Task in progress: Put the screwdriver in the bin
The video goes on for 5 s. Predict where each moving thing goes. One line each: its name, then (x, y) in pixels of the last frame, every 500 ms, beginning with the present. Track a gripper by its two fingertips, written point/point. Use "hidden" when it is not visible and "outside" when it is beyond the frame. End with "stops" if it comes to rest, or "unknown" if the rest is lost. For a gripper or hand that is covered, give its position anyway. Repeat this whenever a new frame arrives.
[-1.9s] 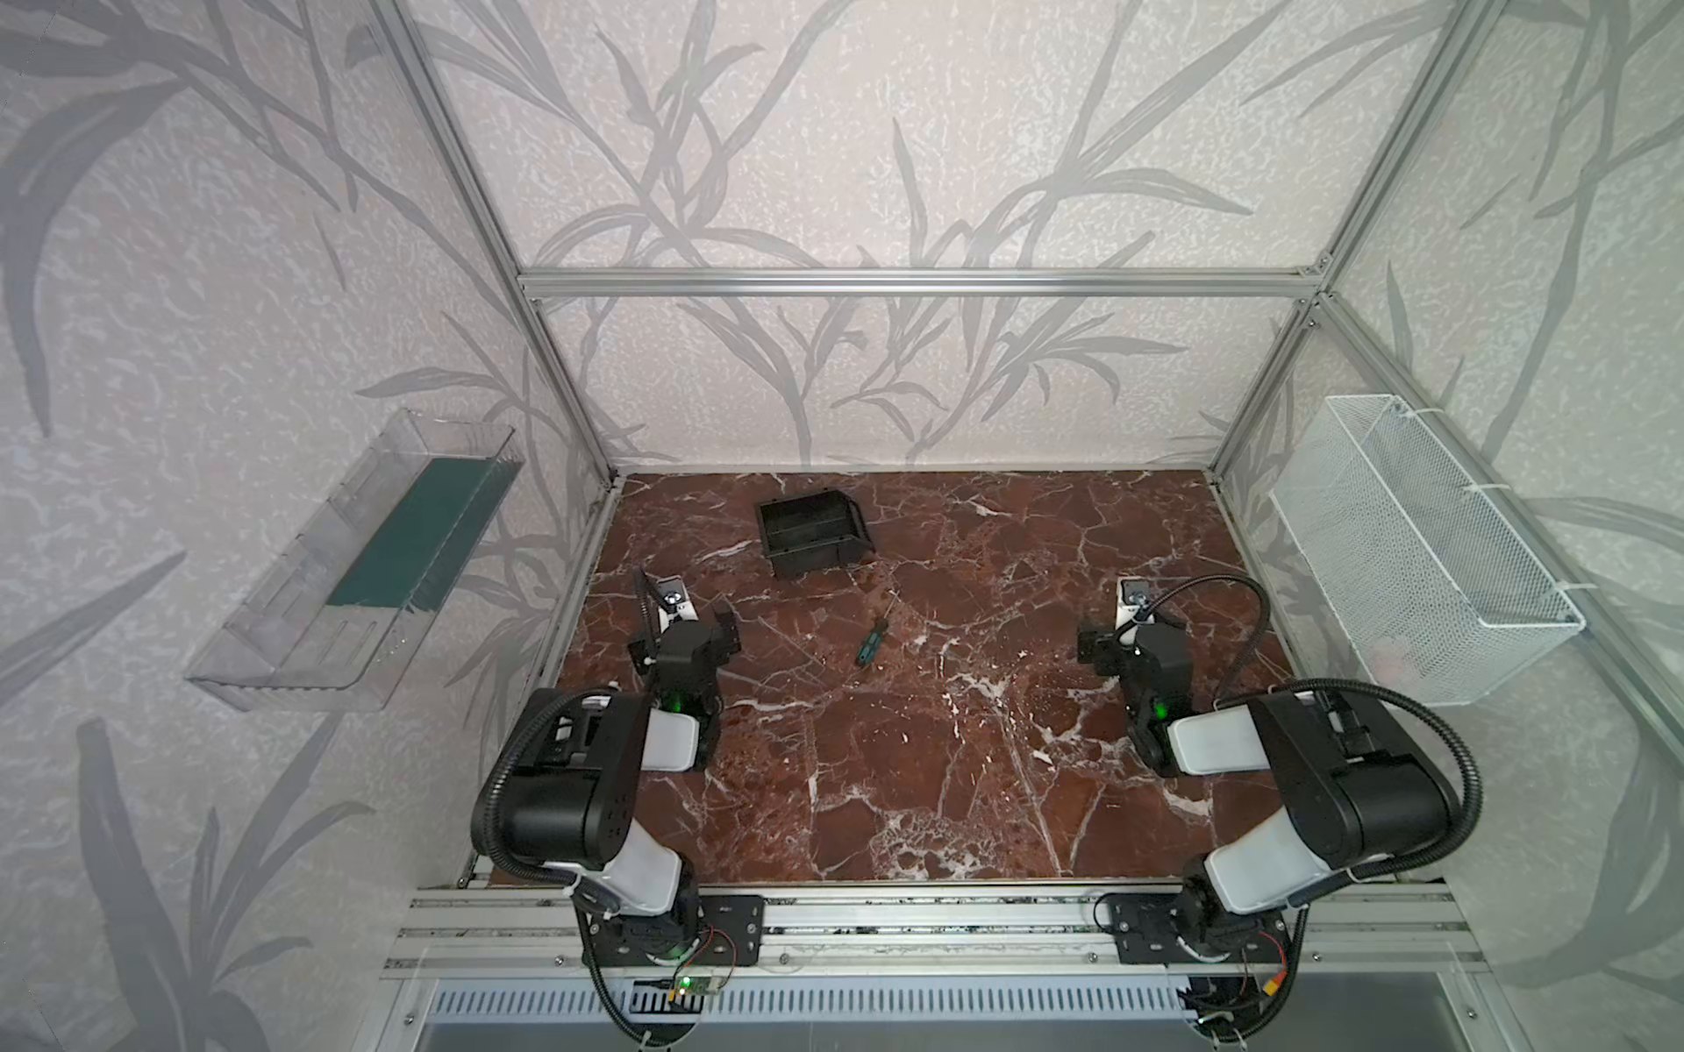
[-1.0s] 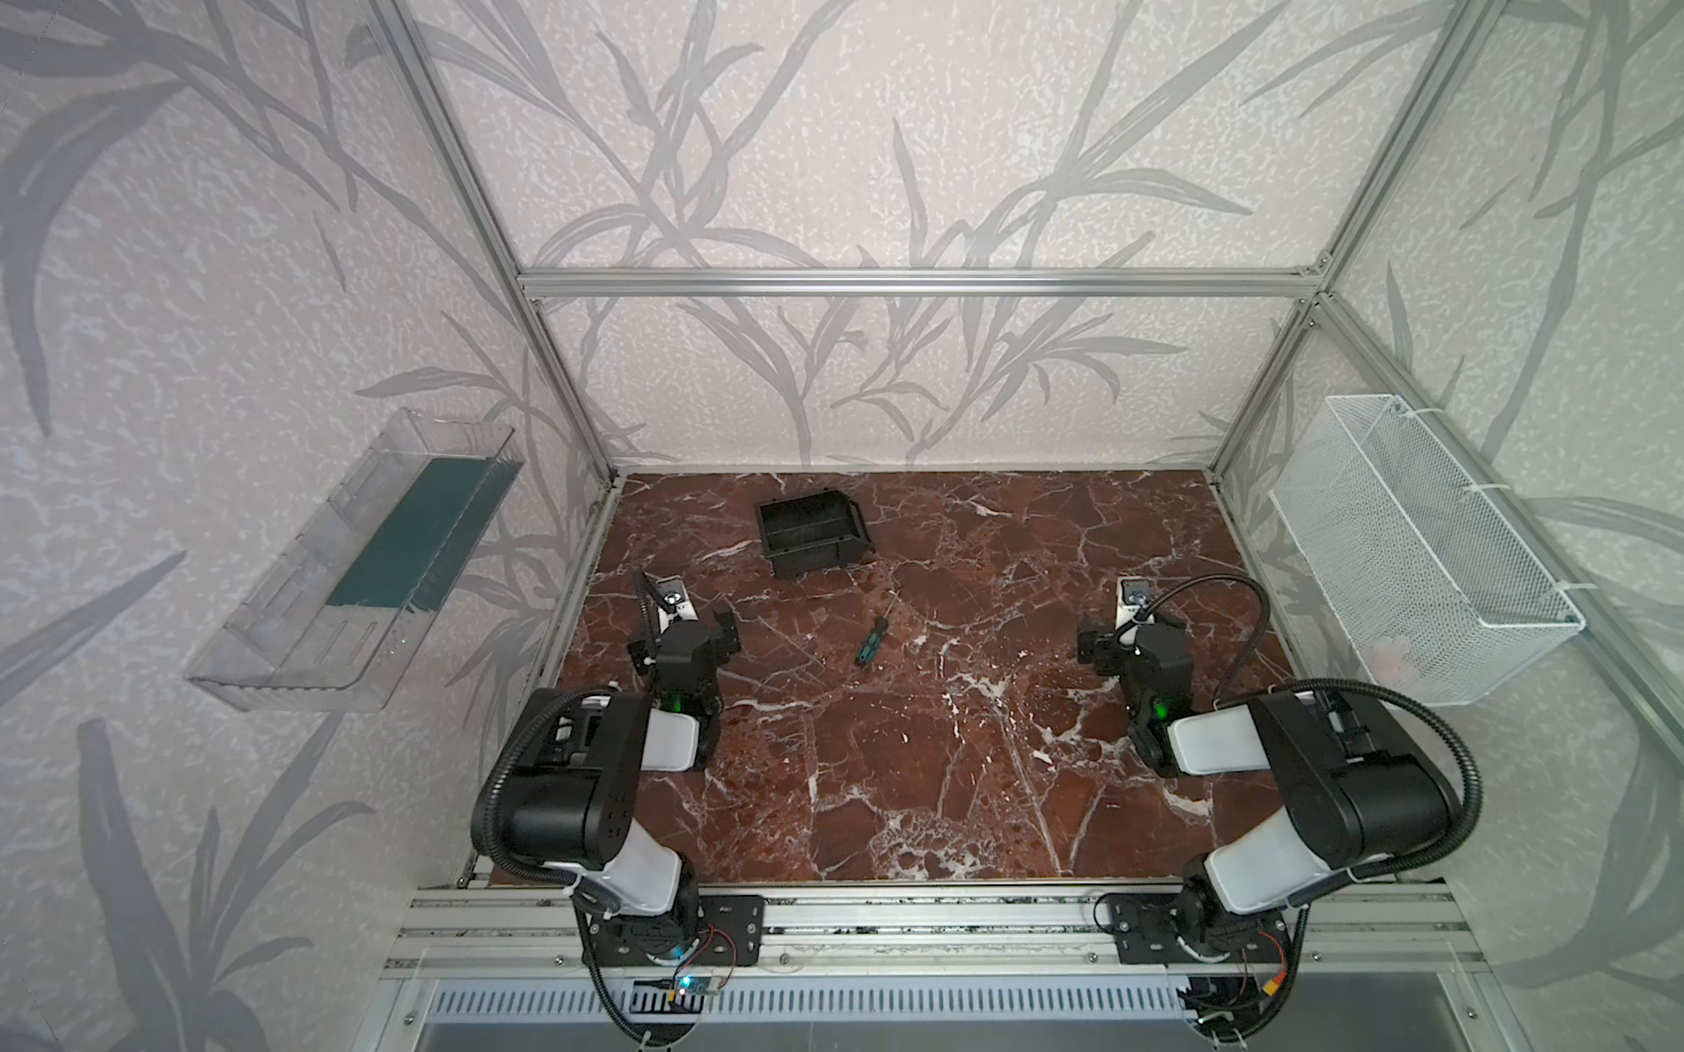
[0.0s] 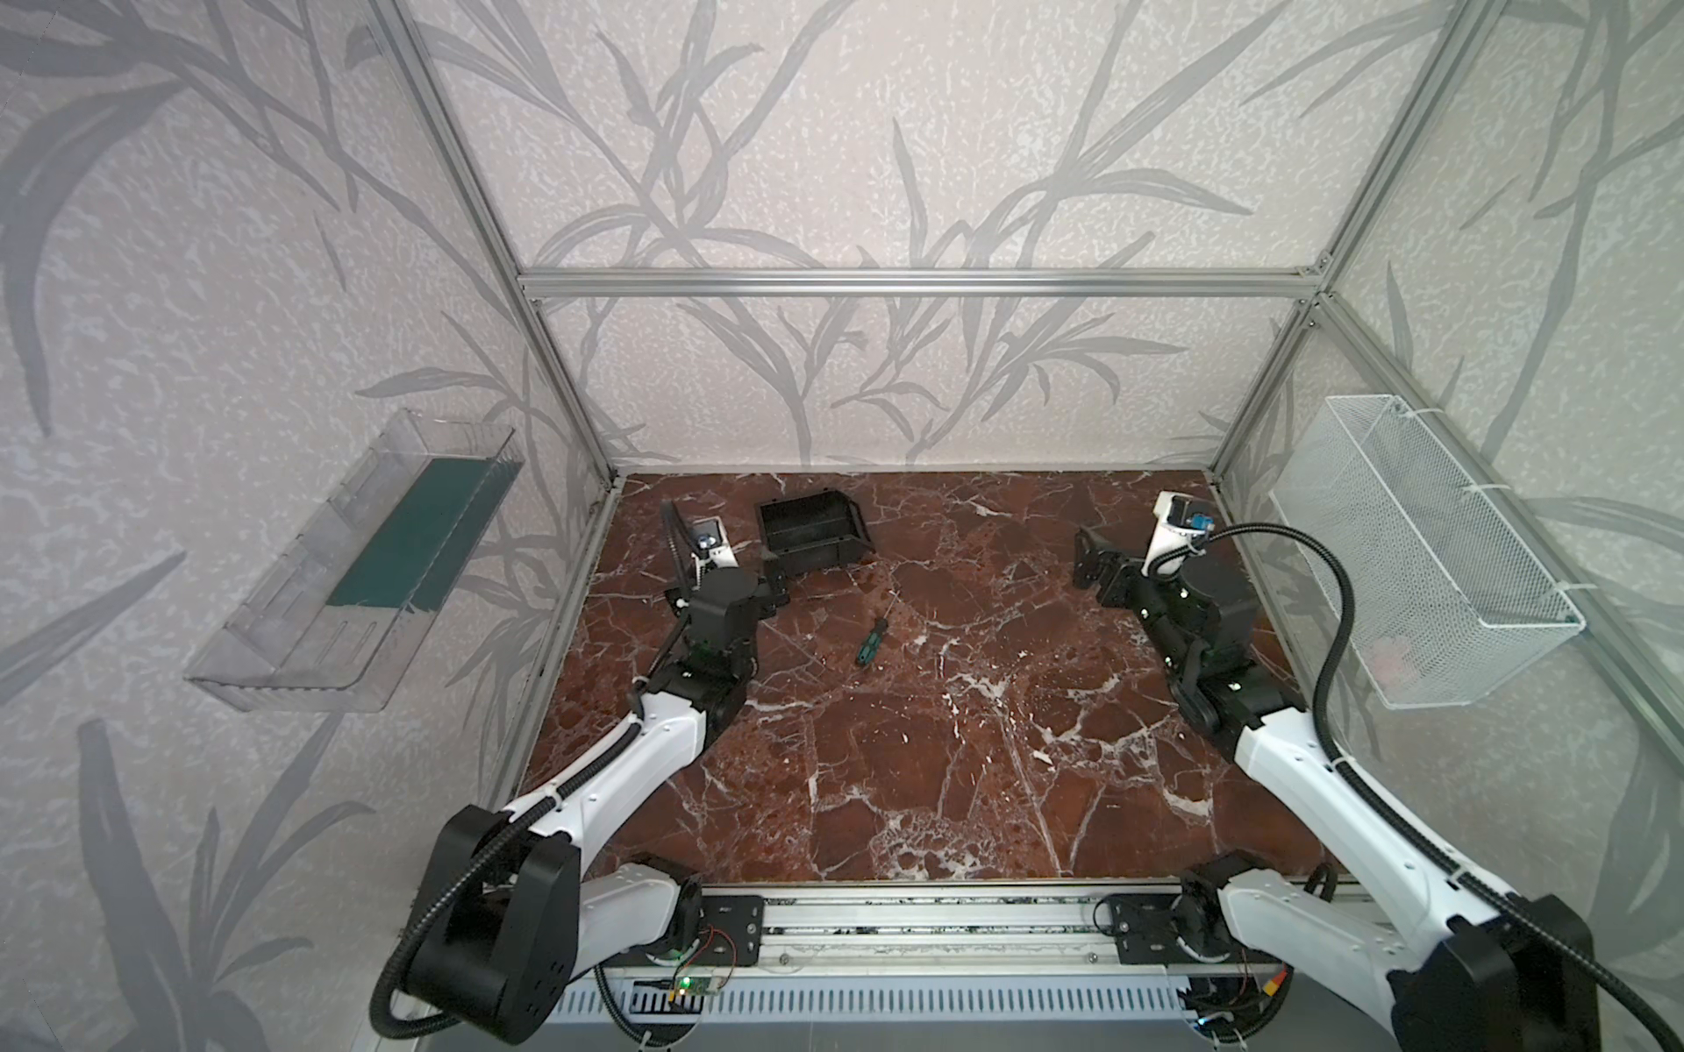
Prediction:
green-handled screwdriver: (874, 634) (874, 634) (873, 634) (871, 634) (858, 582) (845, 531) (826, 496) (806, 468) (808, 488) (810, 511) (820, 535)
left gripper: (682, 592)/(779, 568) (723, 582)/(771, 591) (741, 581)/(769, 602) (745, 584)/(771, 605) (752, 581)/(778, 602) stops
right gripper: (1081, 537)/(1155, 555) (925, 625)/(960, 596) (862, 657)/(879, 625) (860, 652)/(874, 644) (856, 604)/(868, 595) (852, 556)/(863, 546) (839, 523)/(850, 513) (827, 503)/(837, 493) (826, 517)/(837, 507) (826, 538)/(837, 527) (834, 554)/(844, 543)

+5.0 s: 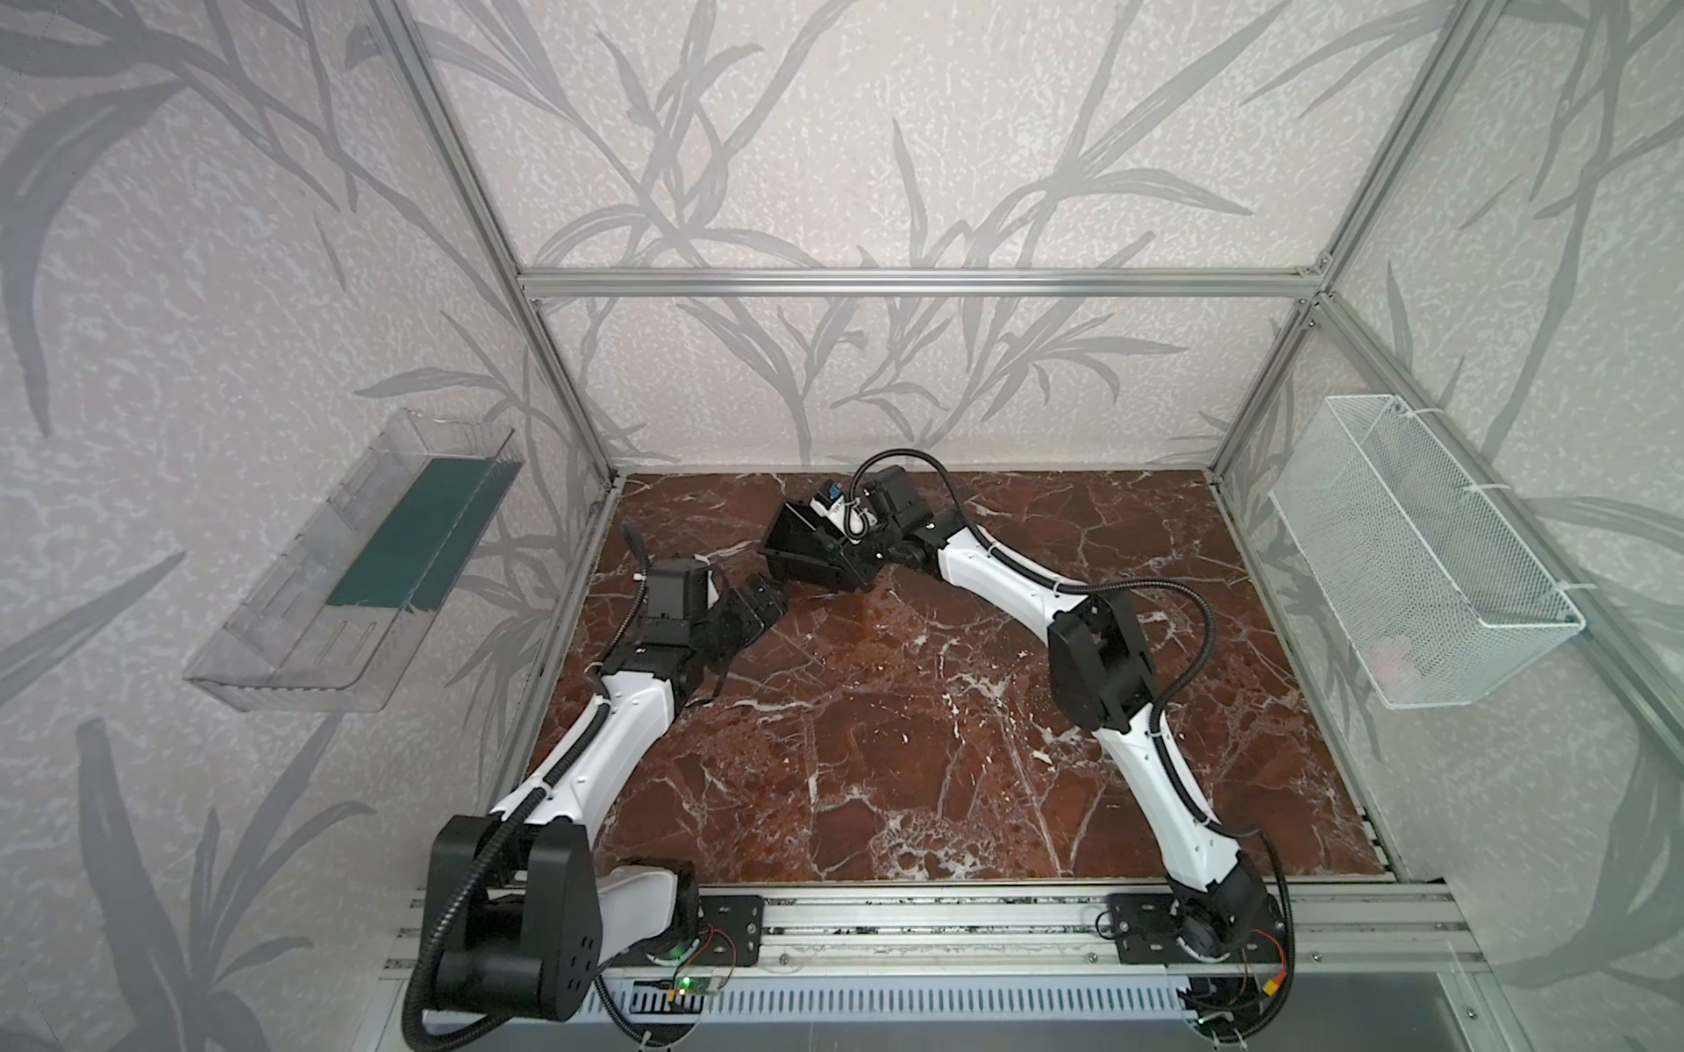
left gripper: (758, 581)/(782, 602) (756, 581)/(780, 602) (755, 581)/(779, 602) (755, 581)/(778, 602) (751, 577)/(775, 599) (733, 570)/(760, 594) (684, 589)/(723, 613) (637, 631)/(718, 615) (630, 650)/(726, 621) stops
right gripper: (834, 555)/(845, 544) (834, 559)/(846, 546) (830, 563)/(847, 543) (827, 566)/(848, 539) (829, 567)/(850, 538) (850, 562)/(868, 530) (999, 559)/(1006, 526) (1061, 615)/(1136, 605) (1071, 643)/(1170, 640) (1076, 638)/(1178, 636) (1081, 634)/(1181, 628)

